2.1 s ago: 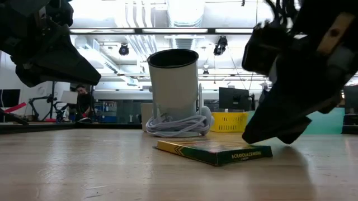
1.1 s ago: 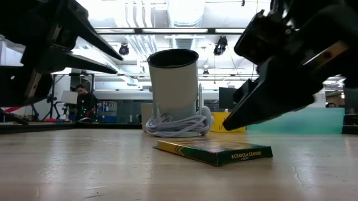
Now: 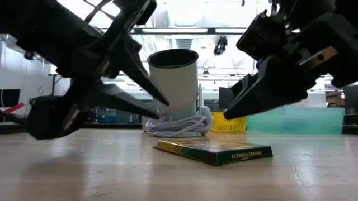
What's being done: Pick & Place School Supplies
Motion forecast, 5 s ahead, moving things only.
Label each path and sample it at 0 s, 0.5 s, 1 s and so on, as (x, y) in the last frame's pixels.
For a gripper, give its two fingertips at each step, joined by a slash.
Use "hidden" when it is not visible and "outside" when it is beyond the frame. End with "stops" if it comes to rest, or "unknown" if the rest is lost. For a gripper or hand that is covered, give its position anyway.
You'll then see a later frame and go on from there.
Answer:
green and yellow Crayola crayon box: (213, 151) (213, 151) (194, 153) (176, 155) (171, 156) (171, 156) (172, 155) (174, 155) (174, 155) (174, 155) (177, 150)
robot's left gripper: (156, 113)/(164, 102) (142, 130)/(150, 122) (137, 135)/(144, 127) (120, 139)/(127, 132) (131, 67)/(136, 55) (118, 98)/(128, 86) (123, 117)/(134, 105) (113, 124)/(125, 112) (111, 129)/(123, 118) stops
robot's right gripper: (230, 118)/(226, 119) (226, 110)/(222, 112) (215, 147)/(211, 148) (166, 150)/(165, 152) (166, 125)/(164, 128) (192, 133)/(188, 134) (194, 143)/(190, 143) (200, 149)/(195, 149) (201, 152)/(196, 152) (202, 155)/(197, 154) (209, 164)/(205, 163)

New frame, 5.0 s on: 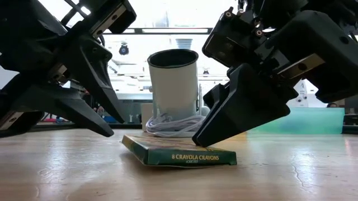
green and yellow Crayola crayon box: (177, 150) (177, 150) (177, 149) (178, 151) (179, 152) (182, 147) (187, 139) (191, 134) (190, 134) (185, 137) (183, 138)
robot's left gripper: (111, 129)/(123, 118) (113, 129)/(125, 118) (116, 130)/(127, 119) (117, 130)/(128, 120) (129, 145)/(141, 134) (135, 136)/(146, 124) (152, 121)/(161, 109) (161, 116)/(170, 105) (160, 118)/(169, 106) (160, 117)/(165, 113) (159, 119)/(163, 114)
robot's right gripper: (209, 164)/(205, 163) (210, 164)/(205, 163) (211, 165)/(206, 164) (217, 169)/(212, 168) (218, 170)/(212, 169) (219, 171)/(213, 170) (220, 172)/(214, 171) (220, 172)/(214, 171) (220, 172)/(214, 171) (220, 172)/(214, 171) (215, 162)/(210, 162)

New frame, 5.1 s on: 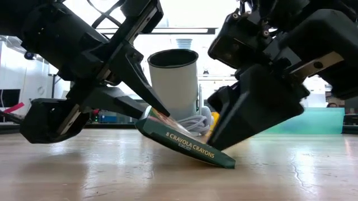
green and yellow Crayola crayon box: (183, 138) (182, 139) (181, 139) (180, 131) (175, 81) (160, 2) (154, 11) (156, 35) hidden hidden hidden
robot's left gripper: (159, 119)/(163, 114) (158, 121)/(162, 115) (157, 121)/(162, 116) (160, 118)/(164, 112) (161, 71)/(164, 66) outside outside (149, 24)/(151, 23) (153, 55)/(154, 54) (162, 83)/(163, 82) (161, 99)/(162, 98)
robot's right gripper: (216, 152)/(210, 152) outside outside outside outside outside outside outside outside outside outside

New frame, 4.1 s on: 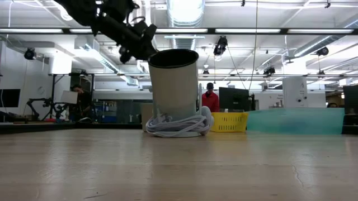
robot's left gripper: (157, 58)/(158, 57) (163, 87)/(164, 86) (161, 99)/(162, 98) (156, 103)/(160, 101) (153, 102)/(158, 100) (168, 74)/(172, 72) outside outside outside outside outside

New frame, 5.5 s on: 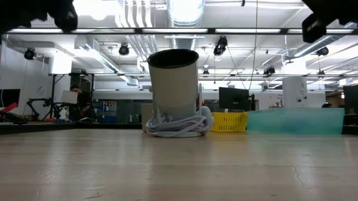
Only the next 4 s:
robot's left gripper: outside (81, 12)/(69, 4) (88, 39)/(79, 35) (94, 37)/(87, 33) (94, 43)/(87, 38) stops
robot's right gripper: outside (307, 6)/(301, 12) (310, 1)/(303, 8) (305, 12)/(299, 17) stops

